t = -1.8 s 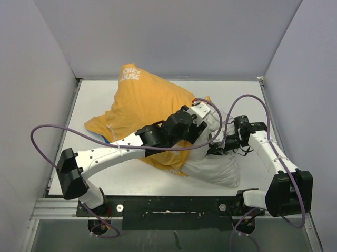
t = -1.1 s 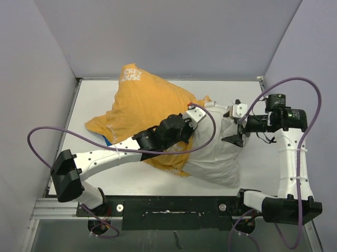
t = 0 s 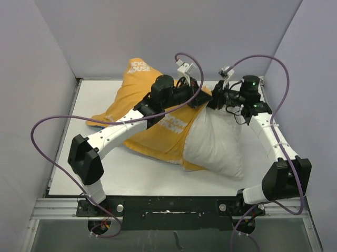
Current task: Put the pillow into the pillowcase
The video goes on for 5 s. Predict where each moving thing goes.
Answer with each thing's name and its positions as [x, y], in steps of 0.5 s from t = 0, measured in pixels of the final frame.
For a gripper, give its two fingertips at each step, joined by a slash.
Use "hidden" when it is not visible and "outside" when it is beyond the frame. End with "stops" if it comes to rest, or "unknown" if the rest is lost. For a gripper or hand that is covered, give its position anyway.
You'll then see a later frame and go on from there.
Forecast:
white pillow: [185, 126] [175, 128] [171, 129] [171, 128] [172, 127] [174, 126] [175, 125] [177, 124] [178, 122] [178, 126] [173, 150]
yellow and blue Mickey Mouse pillowcase: [154, 115] [149, 124] [148, 127] [150, 126] [151, 125] [151, 123] [152, 121] [157, 123] [163, 127] [167, 136] [158, 159]
robot's left gripper: [214, 98]/[214, 98] [207, 138]/[208, 138] [202, 136]/[205, 140] [188, 92]/[202, 104] [188, 97]/[200, 109] [202, 97]/[203, 98] [208, 104]/[209, 104] [201, 109]/[202, 109] [211, 105]/[212, 106] [226, 98]/[227, 99] [218, 129]/[218, 129]
robot's right gripper: [199, 100]/[200, 99] [197, 131]/[197, 129] [194, 132]/[194, 130] [194, 133]/[194, 131] [194, 133]/[194, 131] [195, 130]/[195, 129] [194, 129]/[194, 128] [230, 126]/[234, 109] [211, 125]/[212, 124] [203, 102]/[203, 101] [231, 130]/[236, 119]

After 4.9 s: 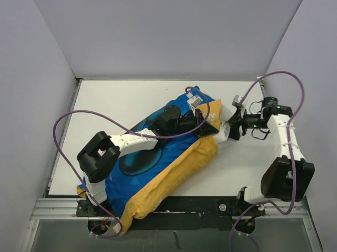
white pillow: [173, 150] [178, 149] [181, 145] [184, 141] [180, 146] [181, 136] [182, 124] [188, 121] [188, 122] [186, 122] [183, 123]
yellow and blue Mickey Mouse pillowcase: [158, 159] [158, 159] [162, 152] [167, 147] [162, 152] [162, 136] [162, 116] [175, 107] [171, 107] [167, 107] [164, 106]
robot's left gripper: [218, 130]/[218, 130] [218, 134]/[219, 134] [225, 114]/[225, 114] [235, 106]/[235, 106] [203, 96]/[214, 110] [178, 142]/[186, 165] [171, 118]/[172, 119] [167, 104]/[180, 123] [204, 89]/[214, 102] [234, 106]/[237, 129] [219, 125]/[219, 126]
robot's right gripper: [222, 133]/[225, 125] [238, 116]/[246, 104] [214, 121]/[215, 120] [232, 119]/[233, 118] [225, 127]/[226, 126] [223, 127]/[224, 127] [222, 129]/[223, 128] [212, 137]/[212, 135] [230, 138]/[236, 127] [243, 132]/[251, 130] [225, 136]/[227, 135]

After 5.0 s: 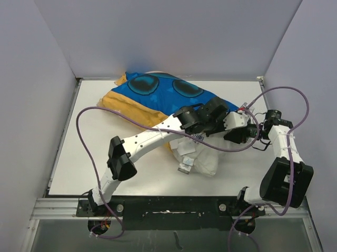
white pillow: [183, 123] [173, 124] [166, 124] [166, 123] [164, 123] [161, 122] [158, 122] [156, 122] [156, 123] [155, 123] [149, 119]
yellow and blue Mickey Mouse pillowcase: [164, 106] [156, 102] [151, 99] [149, 100] [148, 101] [149, 102] [150, 103] [150, 103] [150, 103] [151, 102] [146, 97]
robot's left gripper: [216, 127]/[216, 128] [171, 115]/[180, 129] [165, 137]/[171, 145] [193, 155]/[198, 164] [191, 129]/[192, 130] [187, 123]/[188, 123] [172, 137]/[181, 148] [166, 159]/[172, 168] [184, 157]/[185, 177] [194, 143]/[194, 151] [181, 139]/[181, 140]
robot's right gripper: [223, 137]/[225, 135] [223, 139]/[228, 120] [203, 124]/[206, 108] [198, 112]/[198, 111] [195, 124]/[195, 123] [196, 140]/[195, 139] [207, 145]/[207, 132] [209, 153]/[210, 134] [197, 150]/[197, 146] [195, 152]/[195, 150] [215, 139]/[220, 124]

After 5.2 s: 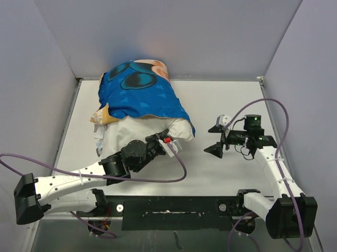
white pillow: [141, 115] [142, 115] [142, 115] [145, 115] [154, 115] [171, 115] [188, 116] [197, 119] [200, 122] [202, 124] [202, 125]
yellow and blue Mickey Mouse pillowcase: [141, 93] [140, 94] [140, 93] [144, 93] [155, 94] [178, 100] [200, 105] [211, 111] [211, 117] [212, 120] [215, 116]
robot's left gripper: [169, 130]/[170, 131] [170, 134]/[171, 135] [170, 133]/[171, 135] [170, 130]/[170, 131] [172, 123]/[173, 125] [184, 83]/[186, 84] [154, 95]/[156, 95] [148, 125]/[149, 125] [158, 133]/[158, 133] [159, 134]/[160, 134] [163, 134]/[163, 134]
robot's right gripper: [204, 149]/[208, 131] [189, 134]/[194, 116] [186, 140]/[189, 122] [190, 115]/[190, 114] [187, 112]/[187, 111] [194, 71]/[194, 70] [164, 95]/[164, 94] [142, 136]/[142, 136] [194, 148]/[188, 125] [218, 151]/[220, 129] [217, 130]/[218, 125]

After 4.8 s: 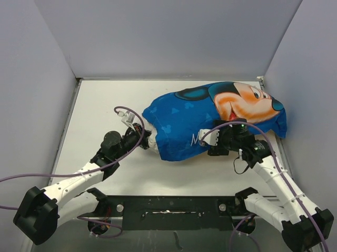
white pillow: [203, 123] [200, 129] [211, 142] [201, 137] [201, 137] [203, 134] [200, 124] [179, 117] [183, 129] [182, 138] [182, 138]
yellow and blue Mickey Mouse pillowcase: [213, 119] [218, 110] [237, 123] [221, 113] [221, 111] [224, 110] [215, 106] [170, 98] [181, 101] [187, 106] [185, 106]
robot's left gripper: [162, 134]/[162, 134] [169, 132]/[170, 132] [168, 140]/[169, 140] [146, 147]/[157, 146] [142, 158]/[150, 161] [173, 146]/[184, 154] [189, 138]/[190, 139] [188, 135]/[190, 137] [159, 132]/[165, 139] [158, 138]/[162, 140] [158, 145]/[161, 147]
robot's right gripper: [216, 144]/[219, 125] [214, 113]/[214, 111] [200, 108]/[201, 106] [209, 111]/[219, 91] [199, 127]/[204, 115] [210, 116]/[211, 114] [184, 115]/[184, 114] [179, 124]/[179, 123] [175, 127]/[175, 127] [174, 132]/[174, 132] [170, 130]/[170, 129]

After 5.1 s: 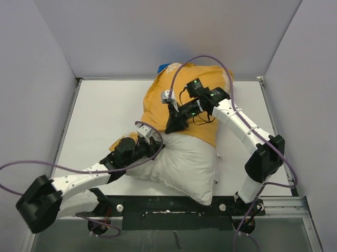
white pillow: [182, 138] [184, 131] [180, 134] [179, 134] [179, 131] [179, 124] [187, 115] [204, 119] [202, 120] [203, 118] [205, 116]
yellow and blue Mickey Mouse pillowcase: [184, 107] [184, 107] [184, 107] [184, 107] [184, 105] [188, 102] [211, 105] [234, 118] stops
robot's left gripper: [164, 143]/[164, 144] [158, 123]/[161, 123] [137, 128]/[149, 136] [186, 159]/[191, 183] [208, 158]/[202, 175] [194, 145]/[194, 146] [179, 124]/[179, 125] [179, 119]/[180, 120] [175, 125]/[182, 135] [189, 142]/[192, 159] [192, 128]/[193, 129]
robot's right gripper: [165, 133]/[165, 132] [172, 134]/[172, 134] [183, 126]/[182, 112] [213, 147]/[217, 134] [214, 134]/[216, 131] [207, 136]/[207, 136] [197, 137]/[197, 136] [198, 131]/[198, 130] [201, 131]/[201, 130] [205, 137]/[205, 136] [200, 128]/[200, 128]

